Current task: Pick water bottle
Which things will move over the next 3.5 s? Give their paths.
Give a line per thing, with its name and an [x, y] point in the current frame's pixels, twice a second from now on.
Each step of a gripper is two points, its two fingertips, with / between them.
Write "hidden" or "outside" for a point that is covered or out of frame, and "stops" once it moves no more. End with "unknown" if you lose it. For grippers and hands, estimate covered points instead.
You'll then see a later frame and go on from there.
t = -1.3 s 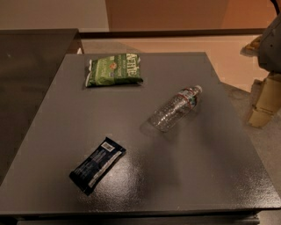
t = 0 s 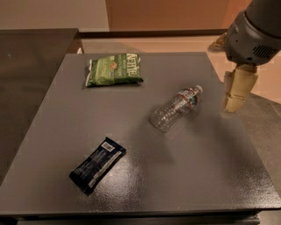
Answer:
clear plastic water bottle: [176, 109] [176, 109] [176, 109] [176, 109] [176, 109] [177, 110] [177, 109] [177, 95]
robot gripper: [225, 116]/[208, 50] [217, 118]/[194, 55] [210, 121]/[180, 64] [203, 125]/[169, 75] [197, 130]/[166, 85] [188, 130]/[165, 97] [183, 123]/[168, 100] [180, 108]/[168, 86]

